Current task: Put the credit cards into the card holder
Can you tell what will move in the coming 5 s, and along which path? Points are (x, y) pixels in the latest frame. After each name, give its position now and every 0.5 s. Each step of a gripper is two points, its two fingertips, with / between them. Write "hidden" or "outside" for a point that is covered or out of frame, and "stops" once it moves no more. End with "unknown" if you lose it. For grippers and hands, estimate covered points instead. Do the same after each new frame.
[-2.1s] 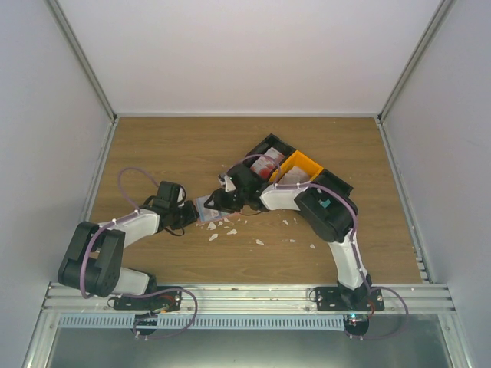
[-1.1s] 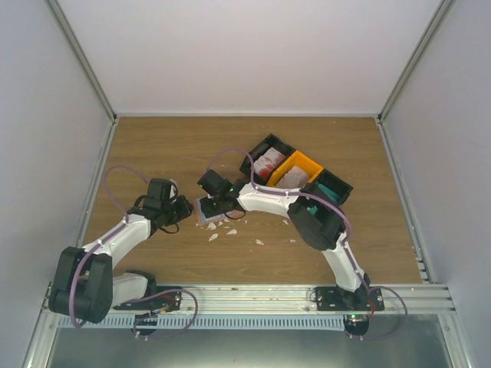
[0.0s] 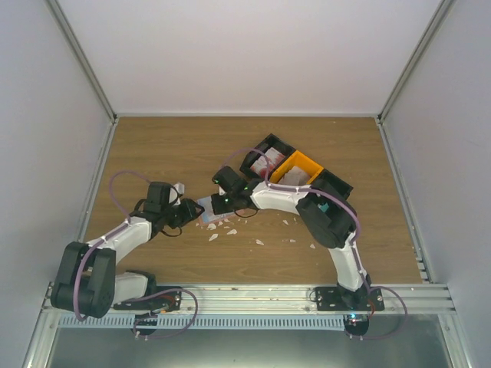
robot's left gripper: (196, 213)/(203, 209) (202, 213)/(209, 208) (206, 214)/(212, 209) (207, 214)/(213, 209) (208, 214)/(213, 209) (207, 218)/(213, 211) (211, 214)/(213, 211) (211, 215)/(211, 214) (206, 216)/(207, 215) (205, 212)/(209, 208) (208, 213)/(213, 208)
robot's right gripper: (215, 207)/(215, 207) (216, 205)/(216, 205) (214, 205)/(214, 205) (215, 205)/(215, 205) (215, 206)/(215, 206) (214, 206)/(214, 206) (213, 206)/(214, 206) (216, 207)/(222, 209) (220, 205)/(227, 206) (218, 199)/(225, 199) (220, 189)/(227, 189)

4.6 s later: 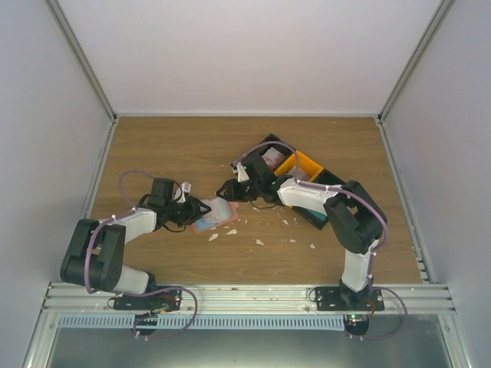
white card with dark stripe: (212, 210) (217, 209) (220, 208) stops
robot's left gripper: (205, 213)/(210, 209) (209, 213)/(215, 209) (216, 210)/(223, 205) (222, 210)/(231, 204) (212, 193)/(225, 188) (190, 202)/(202, 197) (194, 205)/(206, 200) stops
robot's right gripper: (218, 194)/(225, 195) (221, 190)/(228, 190) (228, 195)/(235, 194) (241, 184)/(250, 184) (271, 167)/(282, 166) (285, 177)/(298, 174) (285, 177)/(301, 174) (287, 176)/(305, 173) (283, 178)/(298, 174) (284, 179)/(295, 176) (283, 182)/(290, 181)

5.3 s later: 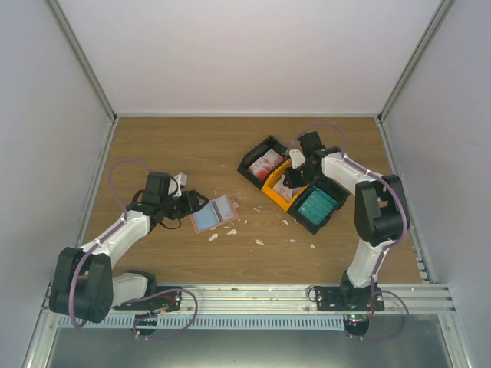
white credit card with red pattern: (286, 185) (288, 169) (262, 186) (247, 198) (246, 197) (245, 189) (244, 181) (241, 179) (240, 178) (241, 174) (256, 164)
white credit card with red pattern: hidden (288, 168) (262, 186) (247, 198) (246, 197) (245, 189) (244, 181) (241, 179) (240, 178) (240, 175) (240, 172)
robot's left gripper: (196, 205)/(207, 200) (203, 201)/(214, 196) (230, 203)/(240, 202) (238, 205)/(244, 204) (242, 201)/(243, 201) (243, 191)/(243, 191) (242, 185)/(242, 185) (240, 184)/(240, 184) (239, 183)/(239, 183) (239, 180)/(239, 180) (240, 177)/(240, 177)
robot's right gripper: (285, 184)/(286, 184) (288, 164)/(288, 164) (261, 181)/(261, 181) (244, 193)/(244, 193) (243, 192)/(243, 192) (251, 197)/(253, 193) (253, 190)/(254, 187) (251, 188)/(251, 186) (245, 186)/(244, 185) (244, 182)/(244, 182) (259, 170)/(259, 170)

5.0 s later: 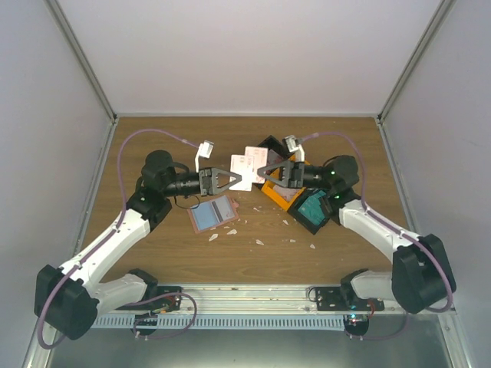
white credit card with red pattern: (255, 165) (268, 154) (235, 186) (219, 200) (219, 206) (218, 210) (218, 210) (214, 212) (209, 213) stops
white credit card with red pattern: (241, 173) (233, 170) (200, 193) (187, 211) (188, 218) stops
robot's left gripper: (240, 177)/(240, 177) (232, 175)/(232, 174) (196, 199)/(196, 199) (190, 215)/(191, 215) (189, 221)/(190, 221) stops
robot's right gripper: (258, 172)/(258, 172) (270, 162)/(270, 162) (239, 193)/(239, 193) (220, 203)/(220, 203) (222, 210)/(222, 210) (221, 213)/(221, 213) (220, 213)/(221, 213) (214, 216)/(215, 216) (212, 216)/(212, 216) (206, 212)/(213, 214) (209, 209)/(217, 208)

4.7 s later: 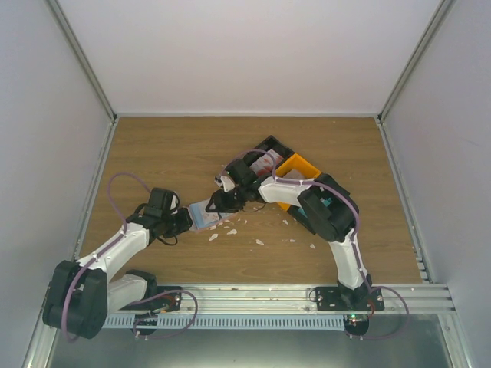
white credit card with red pattern: (187, 219) (187, 218) (187, 218) (187, 219) (187, 219) (195, 196) (203, 181) (209, 182) (212, 184) (206, 197) (202, 210)
robot's left gripper: (191, 222)/(191, 222) (188, 221)/(188, 221) (188, 220)/(189, 220) (189, 223)/(190, 223) (190, 223)/(190, 223) (189, 199)/(190, 199) (204, 184)/(204, 184) (206, 186)/(209, 185) (206, 184)/(207, 184) (201, 189)/(201, 189) (196, 211)/(197, 211)
robot's right gripper: (206, 210)/(215, 211) (209, 208)/(216, 208) (208, 210)/(216, 209) (207, 210)/(214, 209) (203, 211)/(209, 210) (206, 197)/(217, 195) (209, 187)/(214, 185) (215, 186)/(215, 186) (219, 190)/(219, 190) (221, 195)/(228, 192) (225, 209)/(238, 203)

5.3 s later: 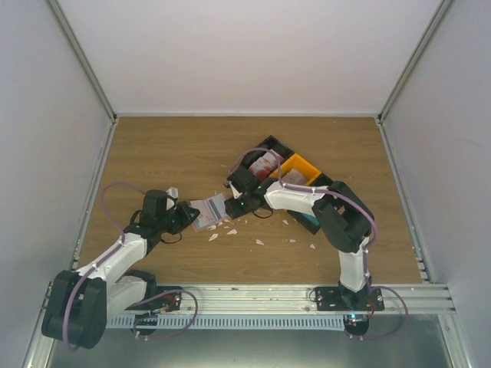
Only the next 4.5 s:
white credit card with red pattern: (203, 212) (204, 212) (205, 213) (207, 212) (209, 211) (211, 211) stops
robot's left gripper: (198, 212)/(198, 212) (201, 211)/(201, 211) (203, 213)/(203, 213) (205, 212)/(206, 212) (208, 211)/(209, 211) (211, 211)/(211, 211) (210, 214)/(210, 214) (216, 211)/(216, 211) (209, 209)/(210, 209) (212, 209)/(212, 209)

